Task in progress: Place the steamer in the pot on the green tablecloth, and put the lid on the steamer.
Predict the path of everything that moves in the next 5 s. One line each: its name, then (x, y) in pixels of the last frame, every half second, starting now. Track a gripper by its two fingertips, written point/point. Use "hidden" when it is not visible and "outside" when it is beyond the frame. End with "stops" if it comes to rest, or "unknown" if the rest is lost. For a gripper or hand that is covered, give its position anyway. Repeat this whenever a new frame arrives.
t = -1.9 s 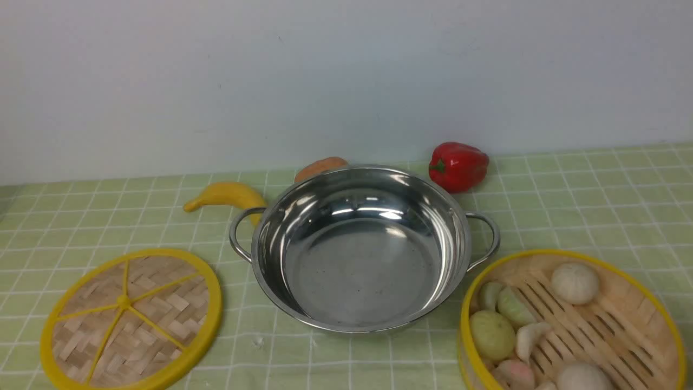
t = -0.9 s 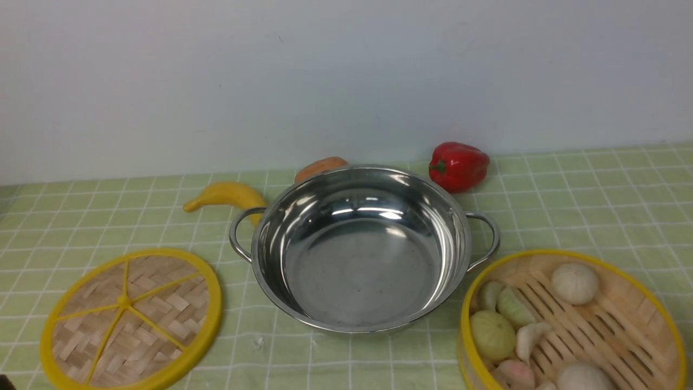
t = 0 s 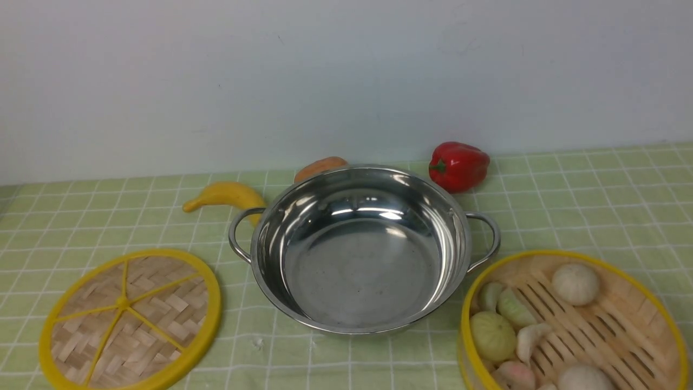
bamboo steamer with dumplings: (572, 337) (572, 337) (572, 337) (572, 337) (589, 352) (621, 343) (571, 245) (393, 175) (363, 249) stops
robot's left gripper: outside outside (95, 348)/(122, 343) (104, 362)/(130, 358) (104, 362)/(130, 359) (104, 361)/(130, 359) (104, 361)/(130, 359) (104, 361)/(130, 359) (104, 361)/(130, 359) (92, 327)/(119, 324) (66, 267)/(93, 262)
robot's right gripper: outside outside outside (664, 345)/(691, 346) (690, 364)/outside outside outside (468, 143)/(474, 142) (430, 219)/(435, 218) (415, 227)/(432, 223) (409, 131)/(453, 119)

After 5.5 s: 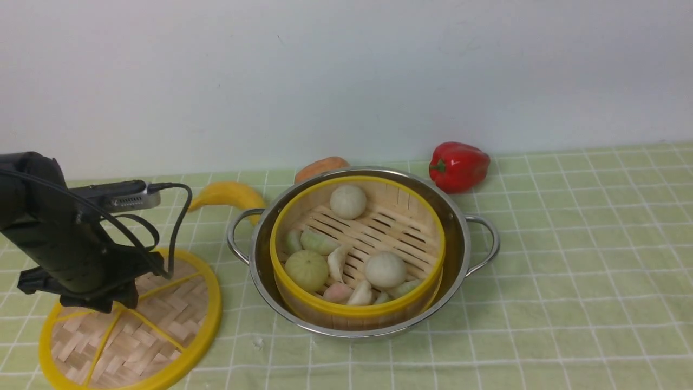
yellow-rimmed woven lid: (131, 321) (113, 306) (67, 224) (270, 204) (353, 218) (353, 222) (358, 228) (366, 226) (359, 223) (356, 229) (354, 234)
robot's left gripper: (117, 307)/(140, 303) (125, 311)/(137, 309) (31, 200)/(46, 200) (271, 171)/(283, 175) (355, 189)/(366, 195) (347, 198)/(358, 203) (347, 203)/(358, 207) (352, 192)/(363, 196) (348, 199)/(359, 204) (340, 204)/(350, 209) (344, 207)/(355, 212)

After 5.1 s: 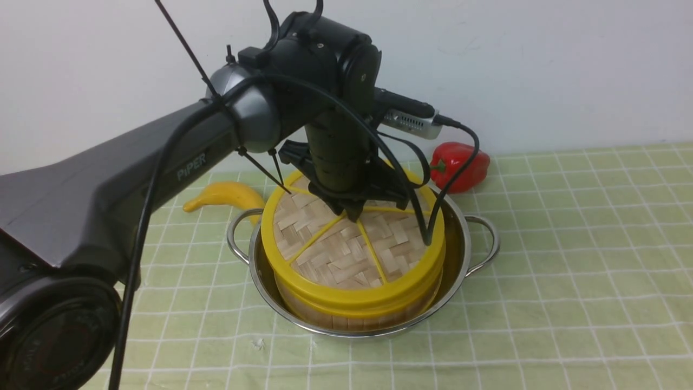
robot's left gripper: (344, 207)/(355, 212) (344, 207)/(354, 211) (344, 208)/(354, 212) (345, 217)/(356, 221) (353, 203)/(363, 208) (360, 209)/(370, 213) (356, 215)/(366, 219) (353, 213)/(364, 217) (347, 214)/(357, 219) stops

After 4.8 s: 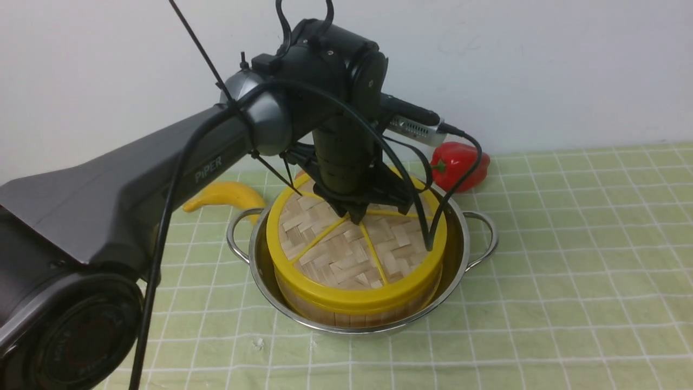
robot's left gripper: (346, 209)/(357, 214) (347, 214)/(357, 219) (346, 214)/(356, 219) (329, 201)/(360, 217) (262, 59)/(312, 80) (129, 198)/(129, 198) (13, 245)/(15, 246) outside outside outside outside

